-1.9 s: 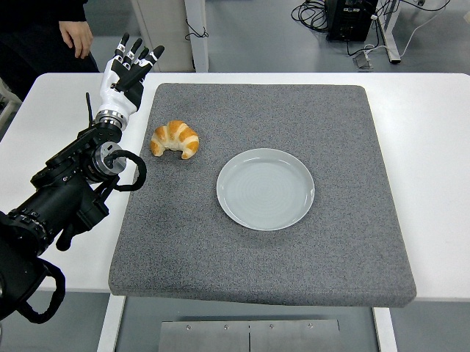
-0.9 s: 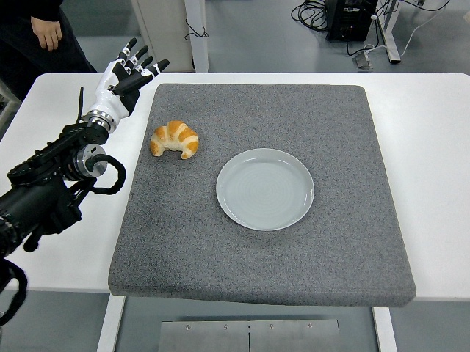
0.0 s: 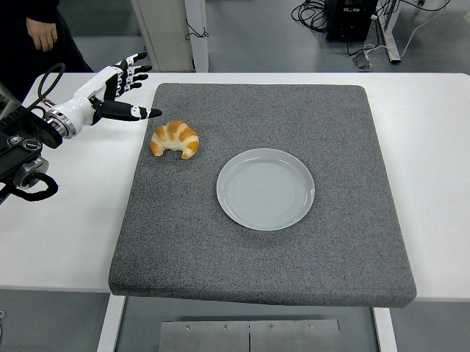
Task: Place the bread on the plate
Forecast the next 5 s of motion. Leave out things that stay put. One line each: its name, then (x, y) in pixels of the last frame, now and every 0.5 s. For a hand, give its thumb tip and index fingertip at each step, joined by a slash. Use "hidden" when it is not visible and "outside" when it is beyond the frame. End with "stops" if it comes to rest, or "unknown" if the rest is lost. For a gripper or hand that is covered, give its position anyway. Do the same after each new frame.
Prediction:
golden croissant: (175, 138) (175, 138) (175, 138) (175, 138) (175, 138) (175, 138) (175, 138) (176, 137) (179, 121) (185, 103) (204, 103)
white and black robot hand: (161, 113)/(145, 54) (156, 134)/(155, 72) (157, 148)/(168, 87) (161, 158)/(183, 99) (166, 160)/(191, 104) (167, 154)/(190, 99) (172, 157)/(194, 108) (177, 153)/(195, 120) (182, 134)/(195, 110) (188, 118)/(201, 92) (207, 117)/(224, 90)

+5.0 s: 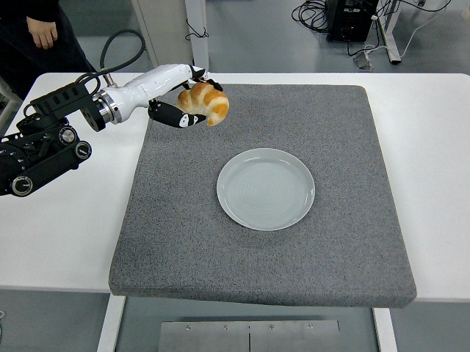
golden croissant: (203, 103) (233, 110) (256, 125) (265, 144) (268, 161) (266, 175) (265, 182) (267, 184) (269, 185) stops
white and black robot hand: (205, 117)/(222, 90) (235, 126)/(257, 97) (256, 140)/(281, 114) (265, 158)/(289, 134) (267, 174)/(292, 153) (265, 187)/(289, 168) (265, 194)/(288, 175) (267, 196)/(290, 177) (266, 201)/(297, 170) (264, 208)/(307, 156) (258, 175)/(288, 103)
human hand: (39, 47)/(46, 48) (38, 47)/(45, 49) (37, 47)/(45, 49) (37, 47)/(44, 49) (45, 47)/(52, 50) (58, 42)/(64, 49) (64, 40)/(69, 50) (59, 39)/(63, 47) (35, 47)/(36, 52) (2, 62)/(0, 64) outside

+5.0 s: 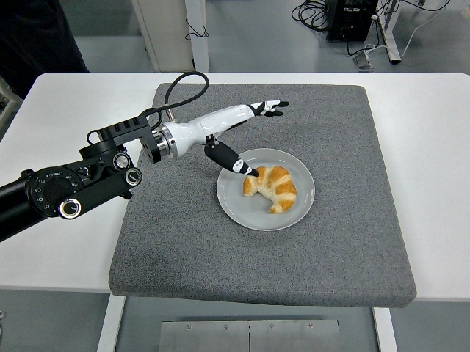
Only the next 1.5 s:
white and black robot hand: (258, 175)/(288, 103) (248, 120)/(245, 48) (228, 75)/(196, 19) (215, 61)/(172, 20)

